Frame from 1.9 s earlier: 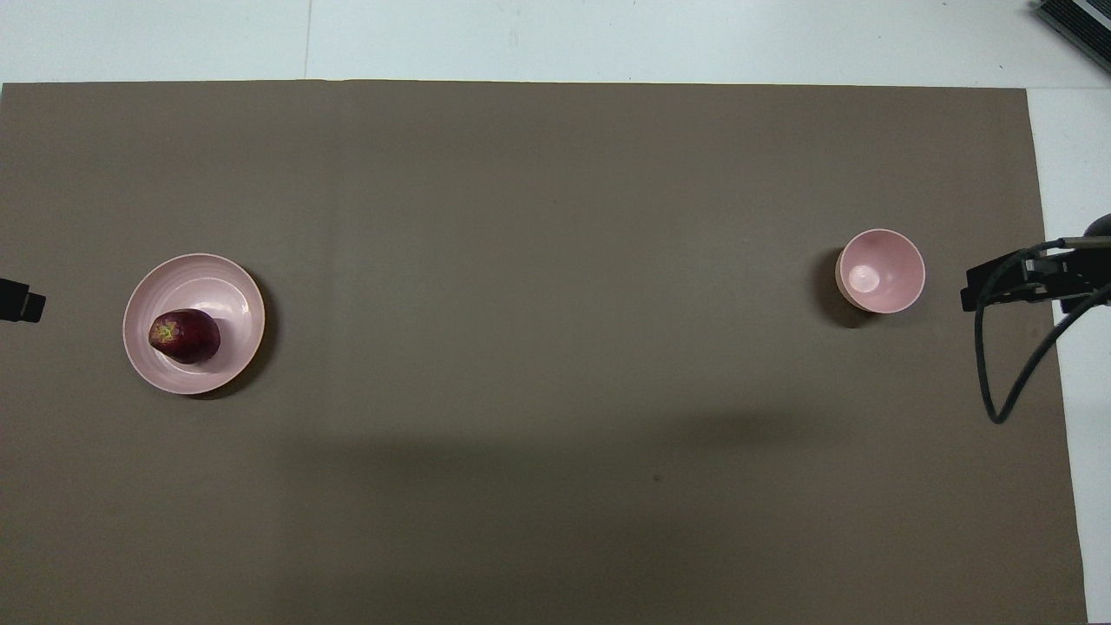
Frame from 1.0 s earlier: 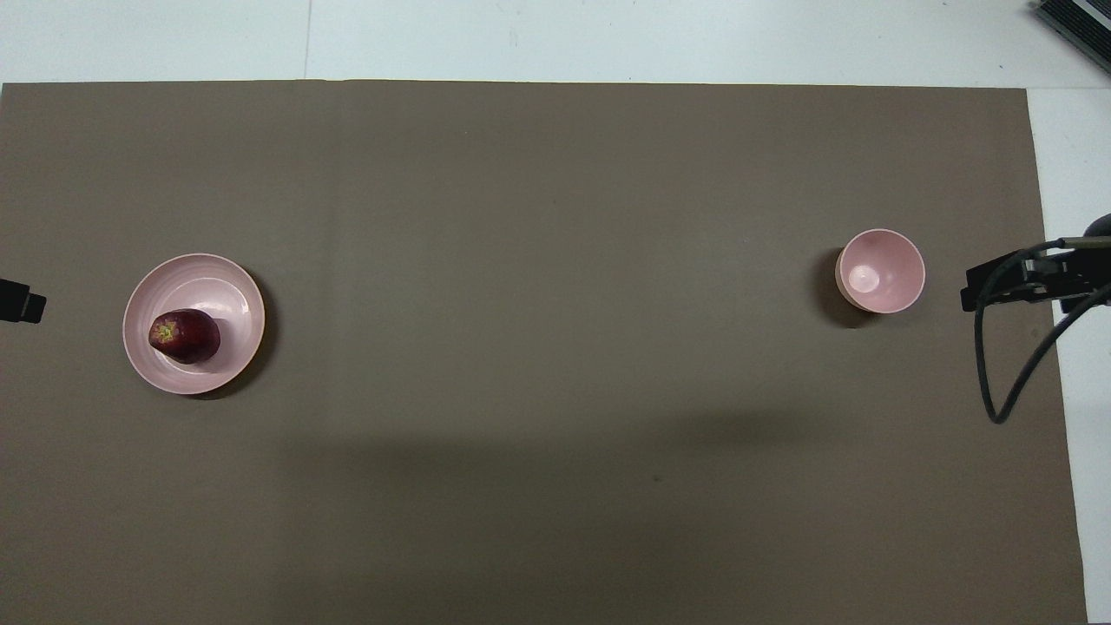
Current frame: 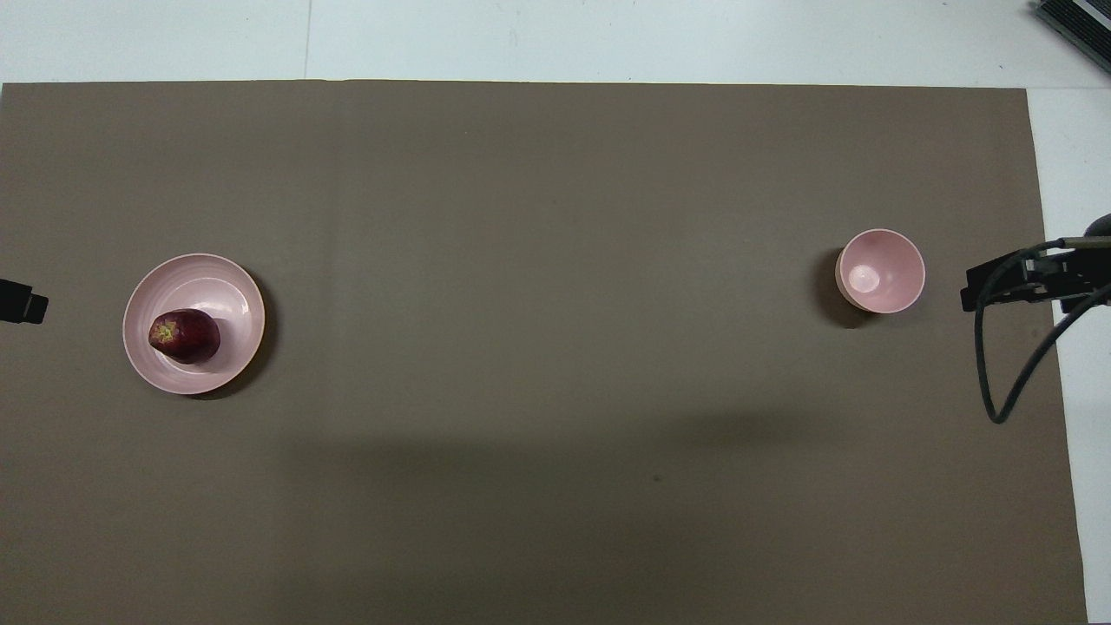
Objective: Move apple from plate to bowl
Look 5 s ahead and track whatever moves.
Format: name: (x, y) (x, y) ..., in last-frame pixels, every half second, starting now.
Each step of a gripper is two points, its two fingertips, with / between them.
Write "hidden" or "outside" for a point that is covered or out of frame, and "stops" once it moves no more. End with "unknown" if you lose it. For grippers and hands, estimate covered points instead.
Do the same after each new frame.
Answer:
dark red apple: (184, 335) (184, 335) (184, 335) (184, 335) (184, 335) (184, 335) (184, 335) (183, 333) (187, 327) (248, 321) (323, 318)
robot's left gripper: (32, 308)/outside (33, 308)/outside (47, 306)/outside (68, 304)/outside (128, 322)/(54, 312) (181, 327)/(116, 320) (201, 332)/(139, 328) (201, 334)/(147, 330) (197, 322)/(147, 318) (259, 320)/(211, 315) (377, 306)/(339, 315)
robot's right gripper: (1062, 302)/(969, 300) (1062, 302)/(969, 300) (1062, 302)/(969, 300) (1062, 302)/(969, 300) (1062, 302)/(969, 300) (1069, 303)/(976, 300) (1065, 303)/(972, 300) (1026, 298)/(938, 295) (897, 296)/(824, 286) (810, 305)/(749, 272) (727, 308)/(686, 251)

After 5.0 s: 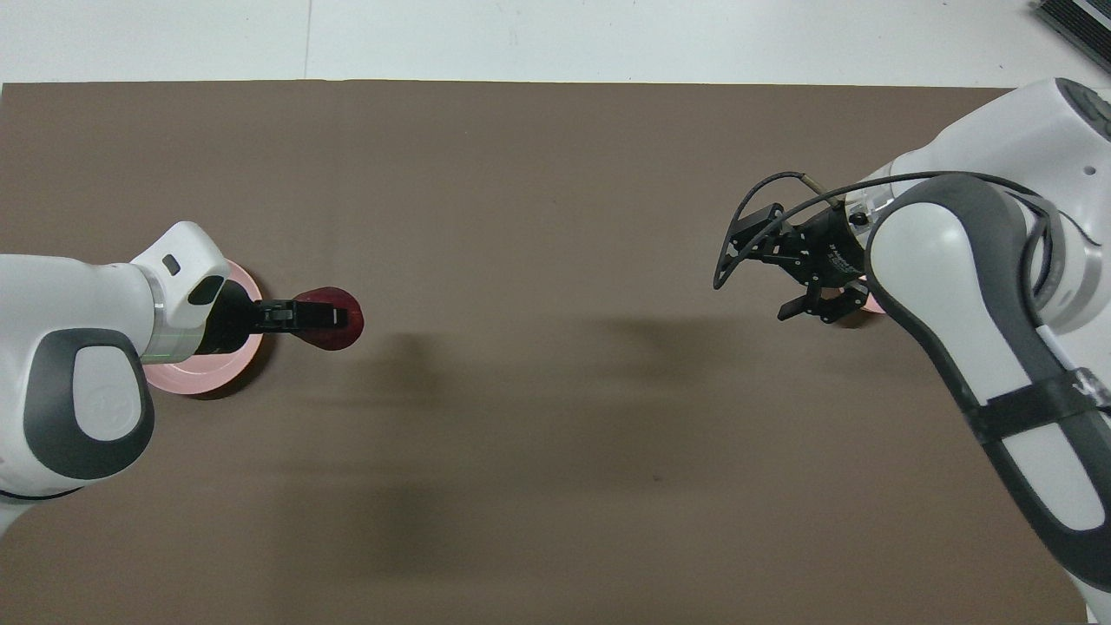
dark red apple: (326, 318) (446, 303) (494, 292) (487, 276) (482, 266) (492, 261) (507, 267) (518, 270) (524, 269) (537, 274) (645, 246)
robot's left gripper: (382, 304)/(346, 314) (454, 292)/(423, 309) (495, 279)/(465, 300) (489, 262)/(461, 285) (482, 249)/(452, 274) (497, 250)/(467, 275) (522, 263)/(490, 289) (521, 255)/(489, 281) (522, 258)/(479, 288) (446, 281)/(397, 302) (309, 295)/(238, 296)
robot's right gripper: (717, 306)/(678, 248) (605, 276)/(594, 204) (527, 261)/(534, 187) (517, 301)/(511, 228) (513, 319)/(502, 244) (521, 317)/(510, 243) (510, 314)/(501, 242) (508, 304)/(501, 240) (515, 302)/(507, 240) (592, 296)/(577, 241) (681, 261)/(651, 216)

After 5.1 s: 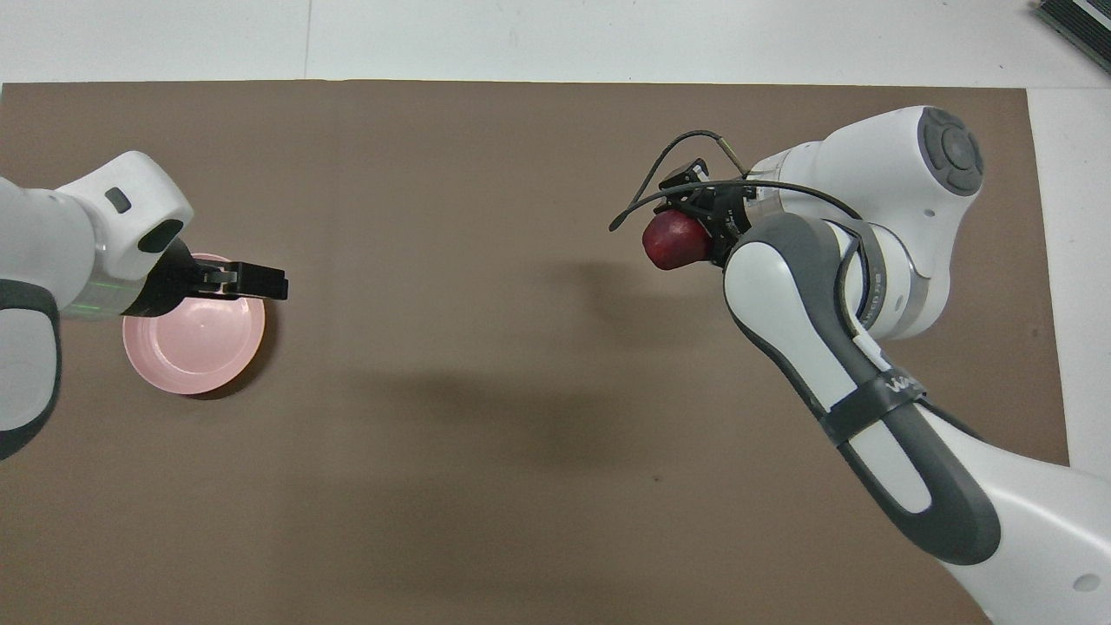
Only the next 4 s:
dark red apple: (677, 238) (791, 229) (866, 246) (883, 267) (873, 275) (863, 271) stops
robot's left gripper: (278, 288)/(202, 286) (127, 291)/(31, 278) (71, 318)/outside (62, 314)/outside (73, 307)/outside (64, 302)/outside stops
robot's right gripper: (701, 247)/(668, 206) (823, 211)/(775, 197) (903, 216)/(853, 214) (903, 272)/(853, 270) (892, 265)/(839, 263) (950, 262)/(885, 258) (1018, 281)/(941, 278) (1068, 324)/(978, 316) (1083, 317)/(990, 310)

